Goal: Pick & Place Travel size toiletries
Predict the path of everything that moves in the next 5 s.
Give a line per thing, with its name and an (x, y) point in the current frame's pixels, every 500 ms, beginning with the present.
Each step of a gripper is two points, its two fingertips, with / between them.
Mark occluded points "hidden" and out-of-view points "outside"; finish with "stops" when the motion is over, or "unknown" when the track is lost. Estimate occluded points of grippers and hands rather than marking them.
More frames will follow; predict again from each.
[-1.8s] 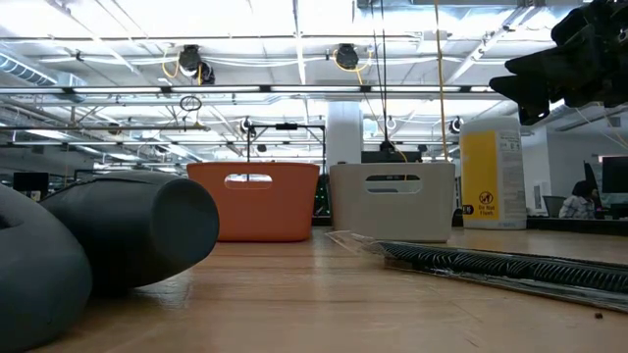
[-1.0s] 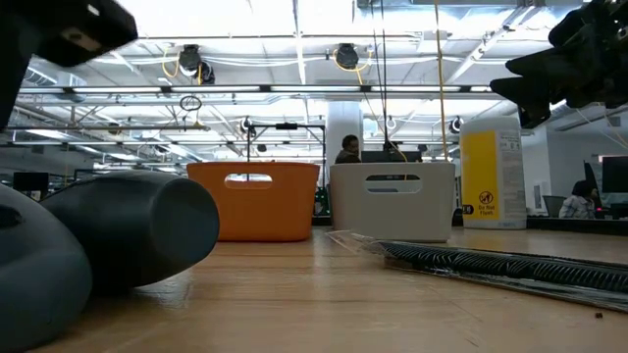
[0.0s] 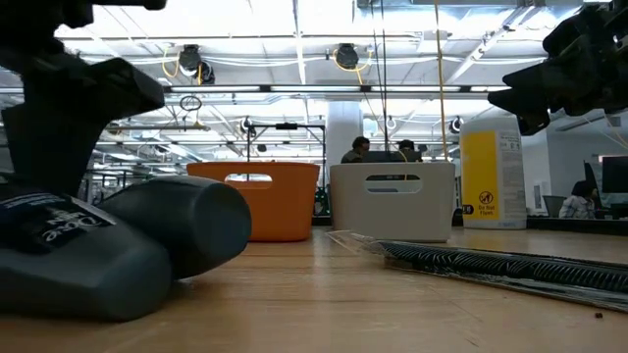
gray Dove bottle with dark label: (51, 250) (67, 238) (77, 236) (102, 72) hidden (263, 16) (267, 50) (270, 113) (263, 156) hidden hidden
dark gray toiletry bottle: (156, 228) (175, 227) (182, 227) (168, 229) stops
robot's left gripper: (72, 220)/outside (95, 260)/outside (87, 258)/outside (105, 132)/(32, 115) outside (244, 8)/outside (257, 75)/(267, 66) (256, 129)/(271, 126) (252, 172)/(269, 167) (250, 174)/(273, 167) (279, 144)/(289, 132)

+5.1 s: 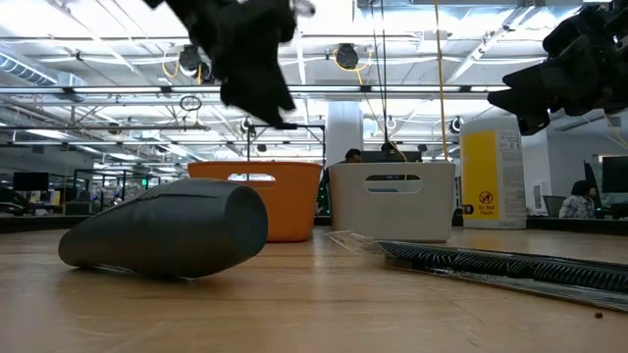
dark gray toiletry bottle: (165, 229) (165, 229) (165, 229) (183, 228) (205, 226) (232, 225) (245, 224) (244, 220) (247, 182) (259, 104) (253, 60)
robot's left gripper: (284, 127)/(292, 112) (261, 60)/(222, 24) (222, 157)/(138, 131) (219, 232)/(137, 235) (232, 235)/(193, 254) (260, 230)/(237, 245) (261, 230)/(253, 239) (259, 229)/(251, 238) (265, 193)/(256, 195) (272, 124)/(266, 115) (265, 78)/(261, 67)

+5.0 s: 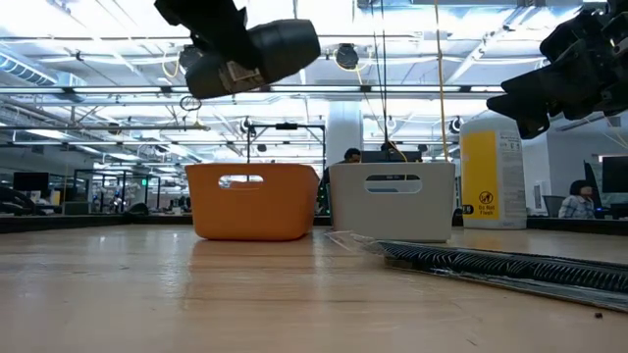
dark gray toiletry bottle: (253, 60) (252, 93) (256, 114) (260, 135) (262, 152) (263, 167) (263, 171) hidden hidden hidden hidden
robot's left gripper: (265, 78)/(261, 67) (260, 104)/(260, 100) (261, 124)/(265, 124) (261, 138)/(268, 138) (260, 170)/(267, 172) (261, 176)/(269, 179) (261, 176)/(269, 179) (259, 176)/(270, 180) (248, 145)/(259, 144) (204, 67)/(214, 59) (156, 120)/(159, 101)

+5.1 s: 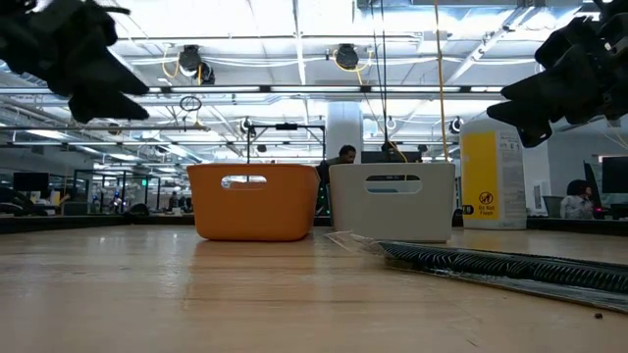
robot's left gripper: (153, 114)/(153, 92) (139, 75)/(123, 45) (144, 95)/(124, 64) (145, 98)/(127, 68) stops
robot's right gripper: (503, 100)/(491, 115) (501, 103)/(490, 117) (492, 79)/(482, 95) outside/(465, 2) (427, 26)/(417, 42) (468, 152)/(458, 163) (469, 213)/(456, 210) (480, 242)/(465, 235) (471, 231)/(466, 230) (464, 213)/(464, 213) (437, 140)/(424, 152)

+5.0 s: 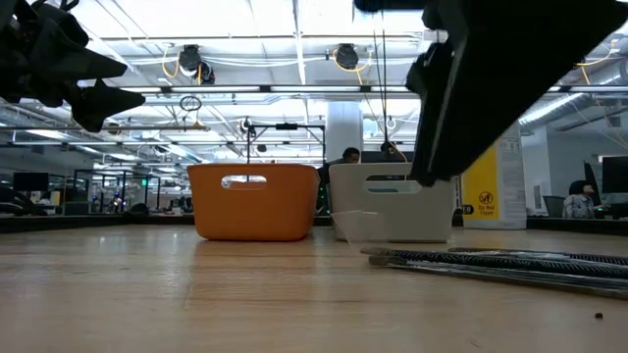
black comb: (524, 260) (524, 260) (523, 255) (521, 247) (513, 217) (487, 138) (427, 96) (390, 100) (371, 77) (369, 105) (384, 135)
robot's right gripper: (437, 140)/(424, 152) (456, 220)/(435, 219) (481, 265)/(466, 259) (468, 216)/(455, 220) (455, 201)/(444, 206) (422, 110)/(416, 126) (379, 71)/(380, 88) (352, 83)/(358, 97) (345, 66)/(351, 78) (346, 95)/(354, 102) (354, 125)/(362, 129)

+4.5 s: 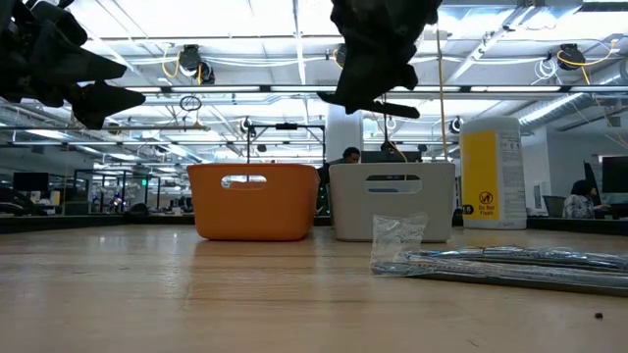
black comb: (369, 105) (384, 135) (400, 166) (409, 184) hidden hidden hidden hidden hidden hidden hidden
light gray plastic basket: (391, 202) (397, 202) (403, 202) stops
robot's right gripper: (346, 95)/(354, 102) (354, 125)/(362, 129) (377, 166)/(385, 167) (377, 172)/(387, 173) (366, 166)/(378, 168) (347, 34)/(351, 51) outside (517, 131)/(508, 134) (544, 196)/(537, 202) (551, 220)/(539, 233) (545, 225)/(526, 236)

